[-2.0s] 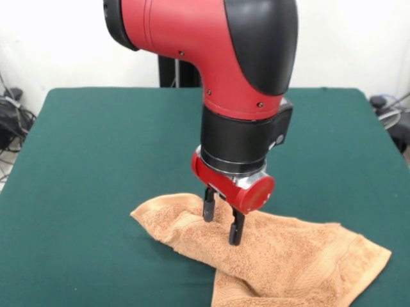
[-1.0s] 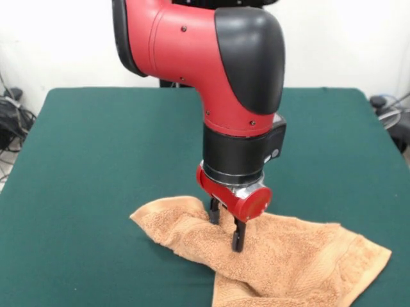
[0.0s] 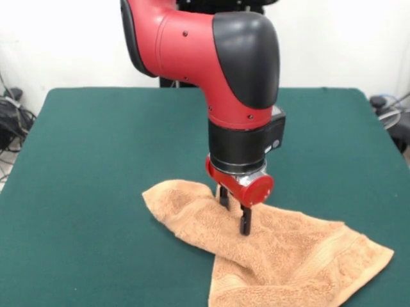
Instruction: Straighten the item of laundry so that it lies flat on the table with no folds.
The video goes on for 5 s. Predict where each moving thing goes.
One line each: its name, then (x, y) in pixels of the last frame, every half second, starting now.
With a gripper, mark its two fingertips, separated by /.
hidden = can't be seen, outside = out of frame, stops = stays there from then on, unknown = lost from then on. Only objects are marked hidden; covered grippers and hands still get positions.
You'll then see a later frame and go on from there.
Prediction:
orange towel: (272, 250) (272, 240) (269, 223) (268, 211) stops
red gripper with black fingers: (225, 207)/(245, 233) (230, 187)/(249, 212) (237, 166)/(256, 190) (239, 156)/(257, 179) (240, 152)/(258, 175) (244, 151)/(262, 174) (251, 150)/(272, 173) (254, 156)/(280, 173) (242, 154)/(270, 174) (221, 158)/(251, 179) (195, 164)/(225, 187)

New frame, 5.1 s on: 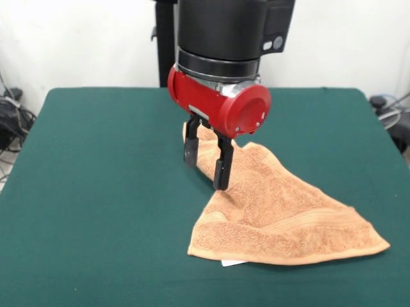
red gripper with black fingers: (190, 165)/(220, 188) (192, 167)/(222, 190) (204, 175)/(234, 197) (179, 172)/(208, 196) (157, 169)/(188, 194) (159, 176)/(194, 200) (168, 185)/(211, 206) (171, 188)/(224, 202) (158, 187)/(217, 194) (160, 191)/(220, 190) (187, 198)/(249, 190)

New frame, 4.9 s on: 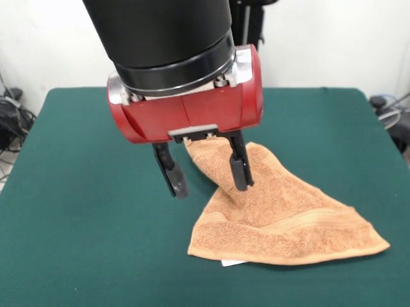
red gripper with black fingers: (181, 196)/(243, 189) (211, 207)/(270, 196) (190, 222)/(237, 214) (159, 232)/(199, 229) (168, 221)/(205, 219) (181, 204)/(218, 201) (195, 195)/(232, 191) (214, 190)/(248, 184) (215, 166)/(248, 161) (215, 157)/(245, 153) (215, 164)/(244, 161)

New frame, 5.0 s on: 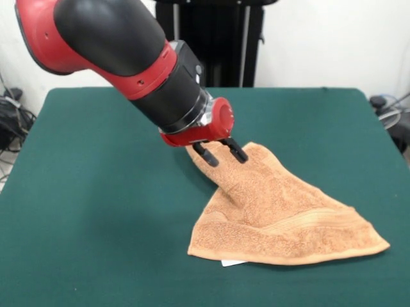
red gripper with black fingers: (215, 164)/(244, 161) (222, 166)/(250, 162) (220, 167)/(249, 162) (212, 172)/(242, 167) (198, 181)/(229, 176) (183, 195)/(216, 191) (186, 203)/(217, 201) (199, 208)/(230, 205) (220, 221)/(253, 221) (238, 225)/(272, 232) (227, 233)/(261, 245)

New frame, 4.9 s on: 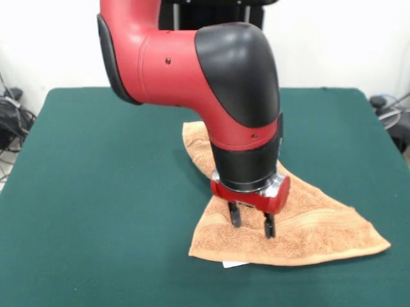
red gripper with black fingers: (236, 226)/(270, 237) (190, 264)/(225, 280) (156, 300)/(193, 306) (155, 306)/(194, 306) (157, 306)/(198, 306) (152, 306)/(195, 306) (150, 306)/(196, 306) (149, 299)/(195, 306) (146, 284)/(189, 306) (136, 255)/(176, 278) (132, 226)/(168, 249)

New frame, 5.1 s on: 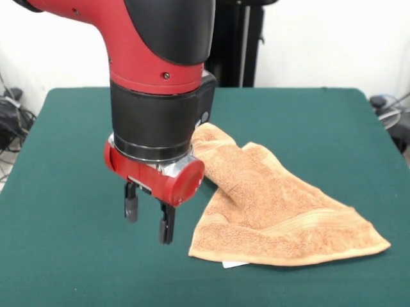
red gripper with black fingers: (131, 221)/(166, 243) (135, 208)/(167, 228) (145, 194)/(175, 214) (154, 176)/(181, 194) (188, 174)/(214, 191) (220, 179)/(246, 195) (240, 192)/(266, 207) (254, 201)/(279, 215) (252, 208)/(277, 224) stops

